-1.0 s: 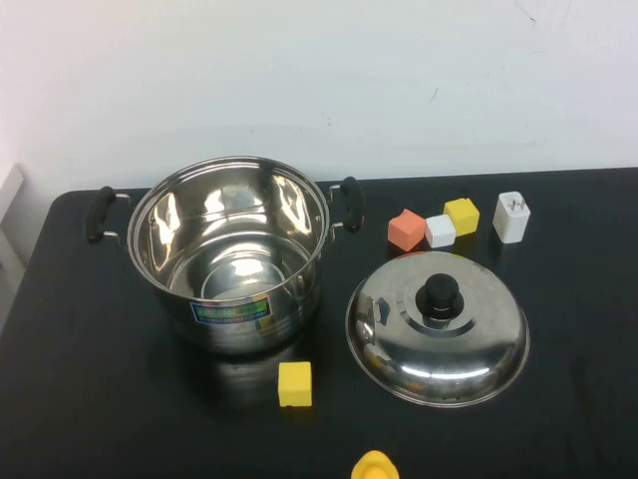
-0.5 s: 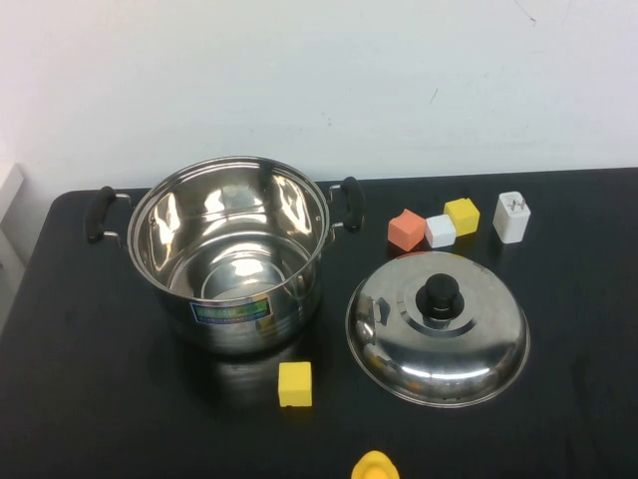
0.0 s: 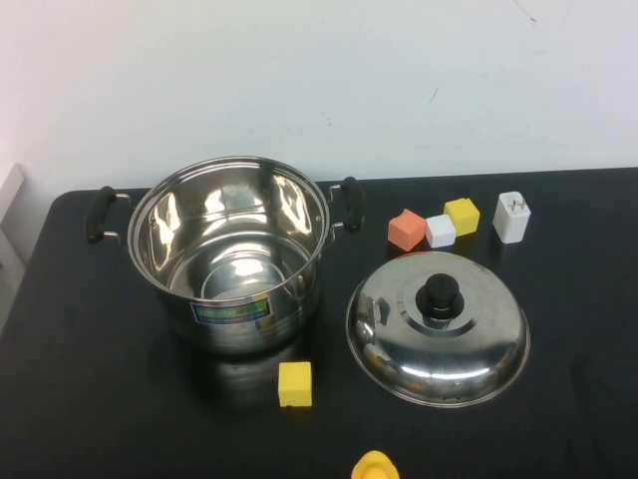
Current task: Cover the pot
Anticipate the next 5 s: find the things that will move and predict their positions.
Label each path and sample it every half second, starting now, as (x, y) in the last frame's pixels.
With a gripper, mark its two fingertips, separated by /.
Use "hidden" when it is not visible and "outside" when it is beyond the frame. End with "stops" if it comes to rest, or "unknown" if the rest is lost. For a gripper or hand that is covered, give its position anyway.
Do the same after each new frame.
steel pot lid with black knob: (438, 329) (438, 329) (438, 329) (438, 329) (438, 329) (438, 329) (438, 329) (437, 306) (437, 284) (351, 234) (249, 197)
robot's right gripper: outside outside outside outside (549, 218)/(588, 202) (444, 273)/(490, 247) (416, 288)/(457, 265) (428, 296)/(454, 281) (454, 231)/(485, 211) (313, 176)/(343, 148) (213, 136)/(241, 117)

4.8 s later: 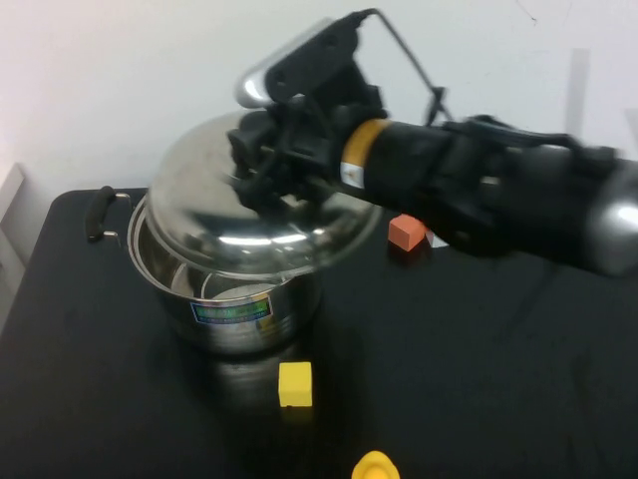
steel pot lid with black knob: (265, 194) (224, 203) (229, 225) stops
robot's right gripper: (238, 138)/(267, 116) (202, 156)/(229, 137) (202, 188)/(226, 167) (199, 186)/(223, 165) (196, 189)/(225, 163) (221, 140)/(225, 137) (390, 182)/(390, 182) (582, 360)/(582, 360) outside outside outside

